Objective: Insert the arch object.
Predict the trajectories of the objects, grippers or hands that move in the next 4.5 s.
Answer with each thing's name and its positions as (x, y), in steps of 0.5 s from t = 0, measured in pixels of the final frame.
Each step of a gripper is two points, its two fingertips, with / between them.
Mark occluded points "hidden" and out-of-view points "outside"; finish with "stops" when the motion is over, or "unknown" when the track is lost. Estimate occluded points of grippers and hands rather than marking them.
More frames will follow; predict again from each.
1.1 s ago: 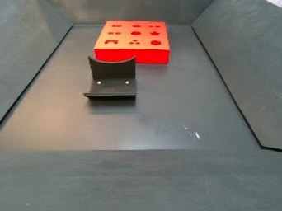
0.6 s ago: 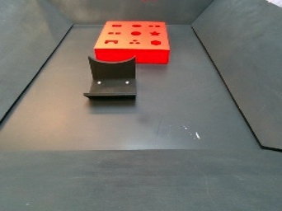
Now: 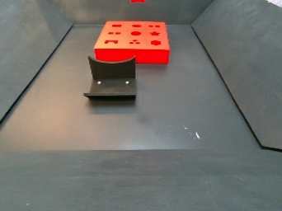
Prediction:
red arch peg: (137, 1) (124, 6) (115, 9) (108, 11) (107, 12) (106, 15) (105, 19) (107, 20) (108, 22) (109, 22)
robot gripper: outside outside outside outside outside outside outside (97, 2)/(114, 1) (98, 5)/(115, 4) (99, 9)/(116, 8)

